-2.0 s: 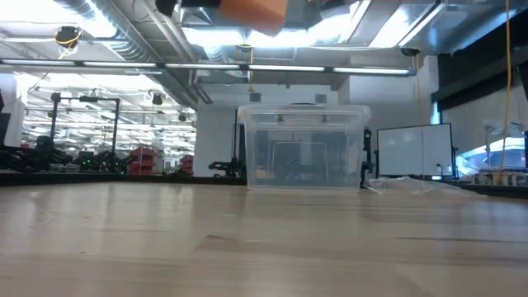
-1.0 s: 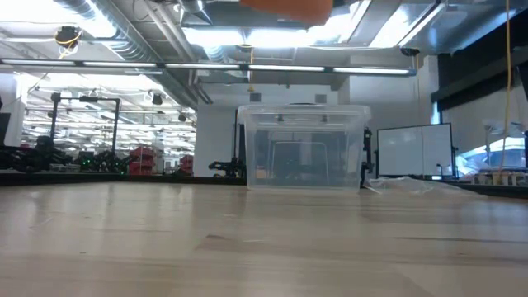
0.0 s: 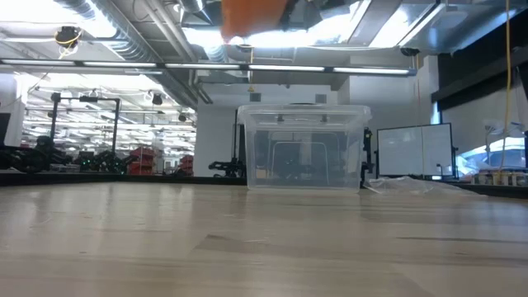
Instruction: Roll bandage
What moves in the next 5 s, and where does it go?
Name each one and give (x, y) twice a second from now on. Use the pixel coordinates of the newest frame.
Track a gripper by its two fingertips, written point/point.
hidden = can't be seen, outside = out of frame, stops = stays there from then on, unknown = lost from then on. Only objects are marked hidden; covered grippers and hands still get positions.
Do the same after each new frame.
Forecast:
orange bandage: (252, 12) (263, 18) (258, 25) (209, 64) (139, 115) (94, 137) (91, 137) (111, 120) (184, 98) (249, 85) (225, 99)
robot's left gripper: outside outside outside (119, 58)/(117, 56) (36, 35)/(31, 31) (21, 50)/(17, 46) (44, 47)/(40, 42) outside outside outside outside
robot's right gripper: (235, 27)/(242, 36) (249, 51)/(260, 63) (261, 43)/(269, 66) (248, 39)/(258, 61) (315, 49)/(315, 65) (306, 50)/(295, 69) (177, 87)/(180, 101) (101, 150)/(123, 151) (193, 89)/(194, 89) (285, 30)/(285, 31) (289, 64)/(288, 65)

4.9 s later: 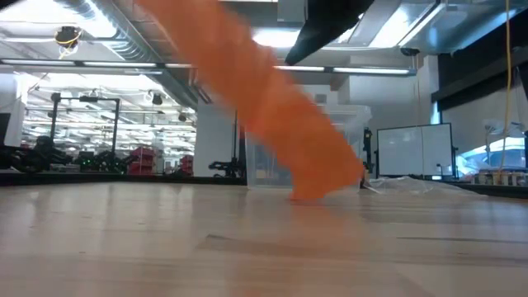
orange bandage: (252, 92) (120, 128) (225, 132) (264, 87) (263, 88) (271, 96) (274, 101) (277, 101) (298, 98) (315, 70) hidden
robot's right gripper: (289, 62)/(288, 62) (330, 12)/(323, 25) outside outside outside/(267, 10) outside outside outside outside outside outside

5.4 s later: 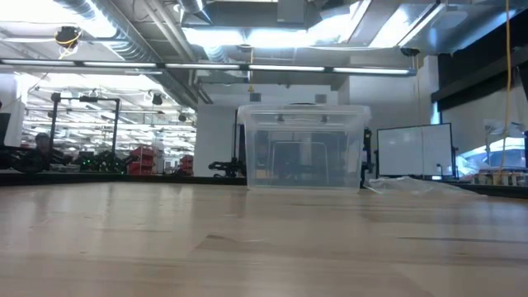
orange bandage: hidden hidden hidden hidden hidden (285, 6) (292, 6) (325, 31) (259, 134) (242, 120) (256, 101)
robot's right gripper: outside outside outside outside outside outside/(261, 18) outside/(268, 10) outside (261, 15)/(278, 36) outside outside

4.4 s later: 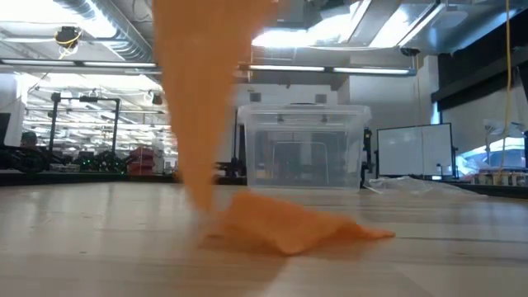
orange bandage: (239, 124) (253, 105) (268, 85) (280, 64) (286, 33) (292, 17) (293, 67) (273, 78) (253, 89) (259, 91) (261, 91)

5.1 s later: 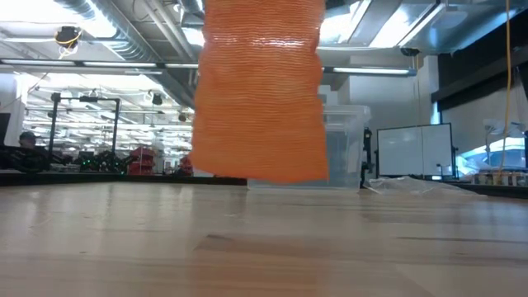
orange bandage: (261, 91) (252, 90) (257, 89) (263, 71) (265, 71) (270, 56) (258, 71) (261, 68) (263, 64) hidden hidden
robot's right gripper: outside outside/(288, 10) outside/(265, 7) outside outside outside outside/(307, 10) outside/(283, 15) outside outside outside

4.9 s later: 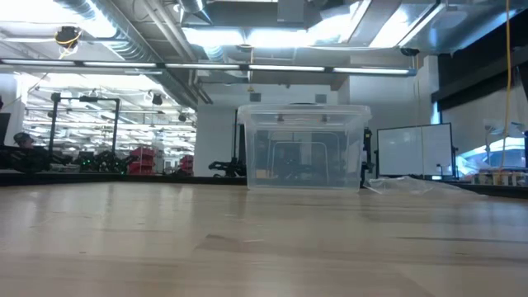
orange bandage: hidden hidden hidden hidden hidden hidden (262, 12) (276, 17) (274, 18) (265, 12) (256, 11)
robot's right gripper: outside outside outside outside outside outside (230, 24)/(244, 35) (237, 35)/(254, 59) (236, 20)/(253, 57) outside/(258, 2) (256, 37)/(269, 73)

